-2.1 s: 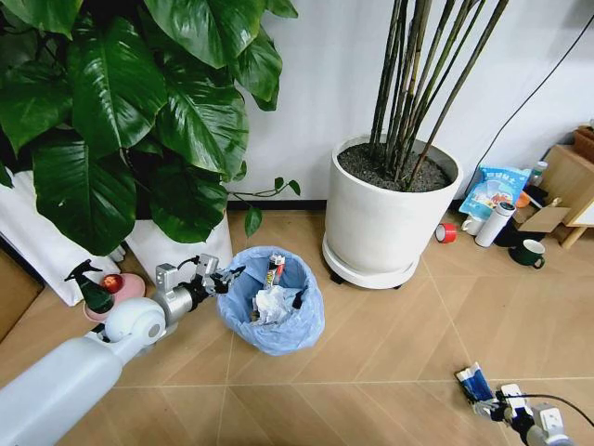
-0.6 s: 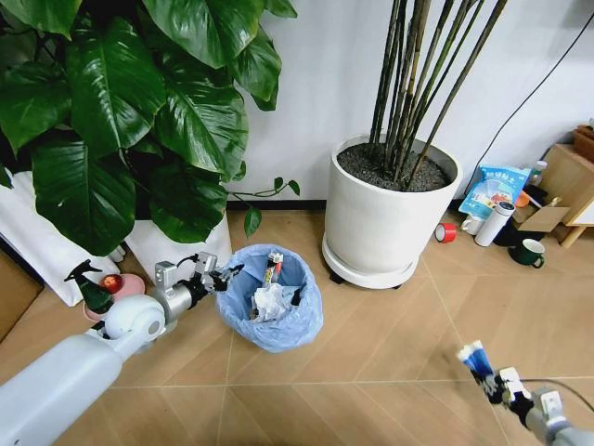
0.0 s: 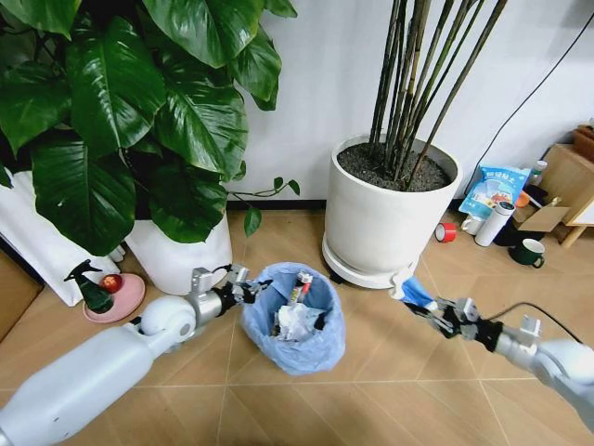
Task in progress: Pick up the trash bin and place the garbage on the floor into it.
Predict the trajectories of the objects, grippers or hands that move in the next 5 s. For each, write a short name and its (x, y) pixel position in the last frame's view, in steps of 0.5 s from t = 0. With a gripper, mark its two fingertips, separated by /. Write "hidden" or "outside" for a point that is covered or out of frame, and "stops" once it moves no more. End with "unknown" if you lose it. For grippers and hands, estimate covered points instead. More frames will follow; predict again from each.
trash bin with blue liner: (293, 319) (301, 318) (306, 316) (305, 315) (303, 314) (282, 311) (219, 308) (185, 309) (172, 307) stops
blue and white carton: (413, 291) (353, 275) (308, 269) (297, 296) (289, 321) (269, 319) (207, 318) (173, 322) (160, 322) stops
robot's left gripper: (269, 282)/(269, 282) (280, 283)/(280, 283) (282, 281)/(282, 281) (281, 278)/(281, 278) (279, 279)/(279, 279) (257, 275)/(258, 275) (190, 280)/(191, 280) (156, 283)/(156, 283) (123, 288)/(123, 288) (129, 288)/(129, 288) (129, 288)/(129, 288)
robot's right gripper: (412, 301)/(410, 305) (346, 283)/(344, 288) (305, 280)/(304, 285) (305, 285)/(303, 299) (315, 276)/(311, 307) (357, 255)/(346, 280) (428, 245)/(407, 260) (508, 261)/(475, 266) (532, 309)/(494, 307) (526, 312)/(489, 312) (525, 311)/(488, 312)

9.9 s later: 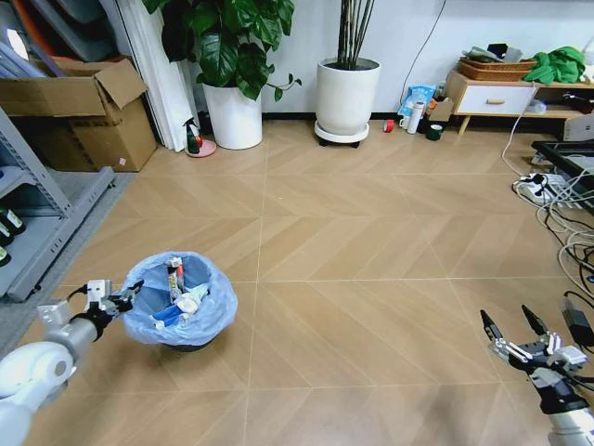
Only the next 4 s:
robot's left gripper: (140, 284)/(140, 284) (148, 279)/(148, 279) (139, 290)/(139, 290) (136, 290)/(144, 289) (120, 286)/(144, 282) (100, 275)/(133, 270) (122, 246)/(156, 245) (135, 244)/(171, 244) (143, 255)/(179, 254)
robot's right gripper: (520, 308)/(486, 314) (525, 316)/(489, 322) (521, 314)/(486, 321) (520, 311)/(485, 318) (520, 308)/(486, 315) (527, 300)/(490, 305) (516, 269)/(477, 278) (481, 260)/(442, 267) (461, 258)/(425, 266)

